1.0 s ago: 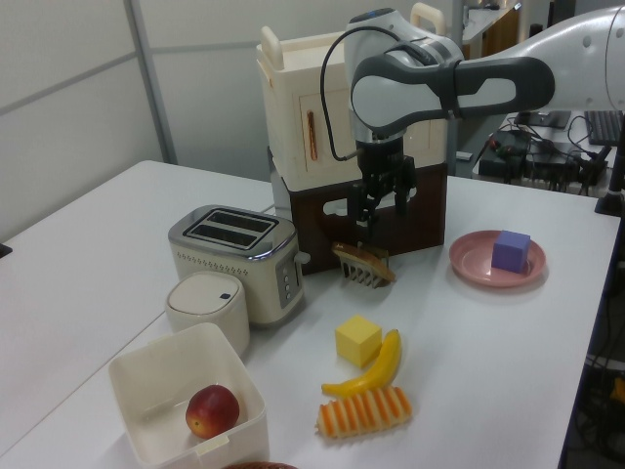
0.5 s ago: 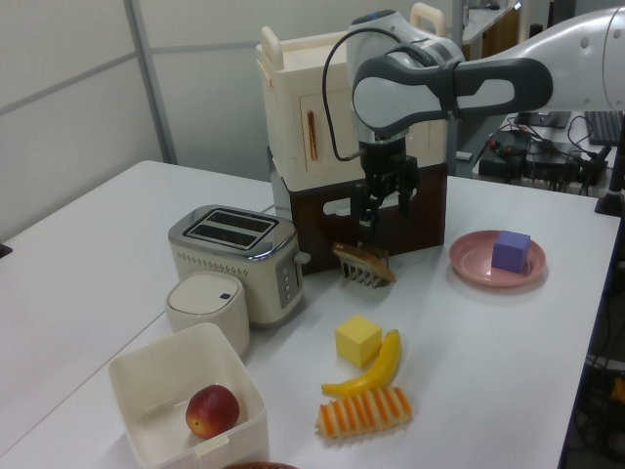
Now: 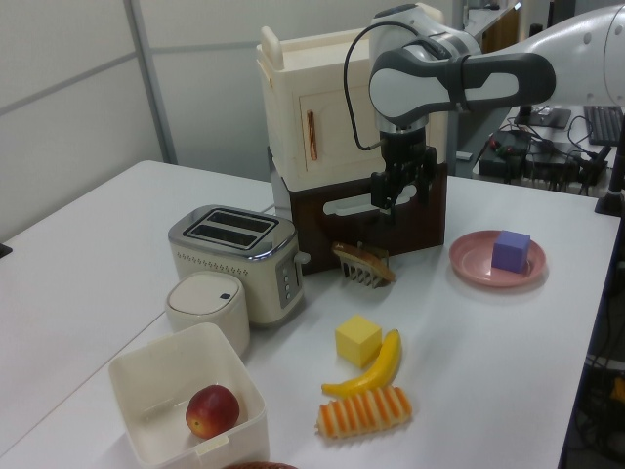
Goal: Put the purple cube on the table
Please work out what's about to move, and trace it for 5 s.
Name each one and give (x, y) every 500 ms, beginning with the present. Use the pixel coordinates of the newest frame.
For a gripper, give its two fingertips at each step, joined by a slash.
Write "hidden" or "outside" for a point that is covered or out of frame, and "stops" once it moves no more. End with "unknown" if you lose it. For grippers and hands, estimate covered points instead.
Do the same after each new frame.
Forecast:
purple cube: (511, 251) (511, 251) (511, 251) (511, 251) (511, 251) (507, 247) (467, 243) (410, 287) (398, 300) stops
gripper: (423, 203)/(392, 223) (476, 184)/(449, 203) (495, 206)/(470, 226) (519, 217)/(501, 239) (524, 227)/(509, 251) (506, 239)/(496, 253) (467, 228)/(456, 239) (410, 274)/(397, 288) (399, 276)/(375, 301) (382, 249)/(352, 275) (384, 235)/(353, 262)

